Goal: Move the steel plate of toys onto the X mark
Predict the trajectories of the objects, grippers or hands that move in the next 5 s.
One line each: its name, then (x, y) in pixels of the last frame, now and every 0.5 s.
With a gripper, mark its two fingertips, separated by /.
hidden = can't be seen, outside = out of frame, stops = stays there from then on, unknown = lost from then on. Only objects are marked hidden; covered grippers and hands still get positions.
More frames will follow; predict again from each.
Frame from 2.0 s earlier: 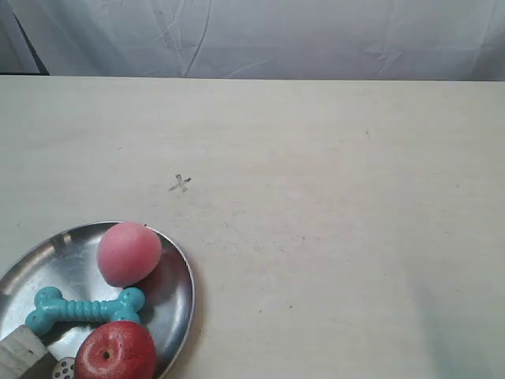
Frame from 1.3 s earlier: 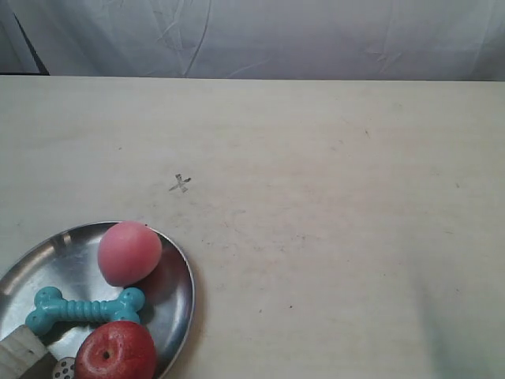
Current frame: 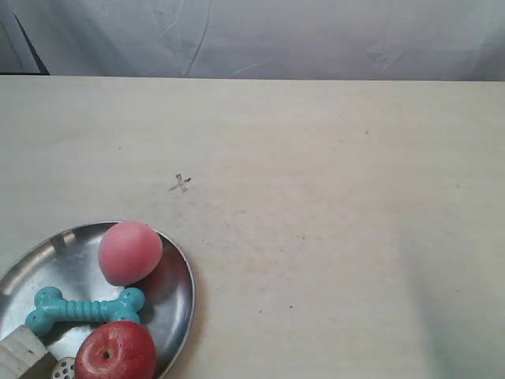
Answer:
pink toy peach: (129, 253) (129, 253) (129, 253) (129, 253) (129, 253) (129, 253) (129, 253) (130, 253) (134, 249) (137, 251) (141, 254)
teal toy bone: (85, 310) (85, 310) (85, 310) (85, 310) (85, 310) (85, 310) (85, 310) (87, 309) (95, 303) (95, 306) (92, 310)
red toy apple: (115, 358) (115, 358) (115, 358) (115, 358) (115, 358) (115, 358) (115, 358) (117, 356) (124, 351) (118, 356) (111, 365)
wooden cube: (22, 362) (22, 362) (22, 362) (22, 362) (22, 362) (22, 362) (22, 362) (24, 361) (33, 356) (29, 358) (22, 358)
small wooden die: (67, 376) (67, 376) (67, 376) (67, 376) (67, 376) (67, 376) (67, 376) (69, 375) (77, 369) (72, 373) (63, 377)
robot's left gripper: outside outside outside outside outside outside/(4, 315) outside/(6, 324) outside/(9, 320) outside outside/(1, 319) outside
robot's right gripper: outside (495, 142)/(495, 142) (301, 206)/(305, 207) (224, 254)/(251, 254) (209, 255)/(235, 254) (204, 267)/(230, 267) (199, 280)/(225, 281) (168, 297)/(196, 296) (179, 289)/(184, 289) (178, 296)/(181, 296) (177, 306)/(179, 307)

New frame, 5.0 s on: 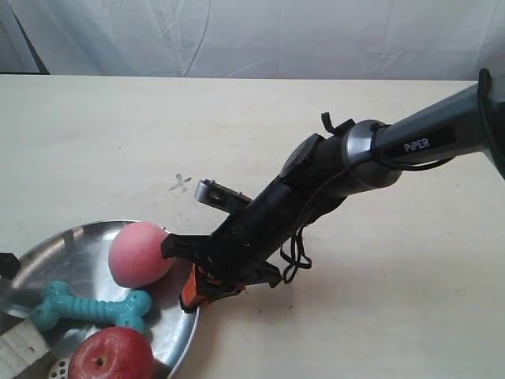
round steel plate: (91, 312) (109, 243) (135, 215) (163, 197) (178, 190) (175, 194) stops
pink toy peach: (141, 254) (165, 189) (186, 165) (206, 152) (214, 145) (207, 141) (179, 143) (186, 140) (196, 153) (200, 156) (203, 155)
teal toy bone: (92, 310) (114, 231) (140, 202) (167, 186) (182, 181) (179, 185) stops
red toy apple: (111, 365) (130, 282) (157, 246) (184, 223) (200, 215) stops
wooden cube: (22, 358) (47, 265) (81, 231) (117, 213) (135, 207) (133, 210) stops
small wooden die: (63, 377) (85, 285) (115, 249) (147, 227) (165, 221) (160, 224) stops
robot's left gripper: outside (14, 232)/(17, 232) (82, 160)/(84, 160) (103, 181)/(106, 181) (103, 184)/(120, 182) (98, 191)/(124, 187) (71, 173)/(97, 169) (59, 76)/(59, 76) (11, 97)/(12, 97) outside outside
robot's right gripper: (177, 306)/(179, 307) (197, 249)/(199, 250) (225, 177)/(227, 179) (238, 187)/(242, 189) (232, 182)/(250, 191) (235, 184)/(254, 192) (270, 171)/(285, 177) (318, 90)/(318, 90) (370, 94)/(371, 94) (443, 32)/(443, 32) outside

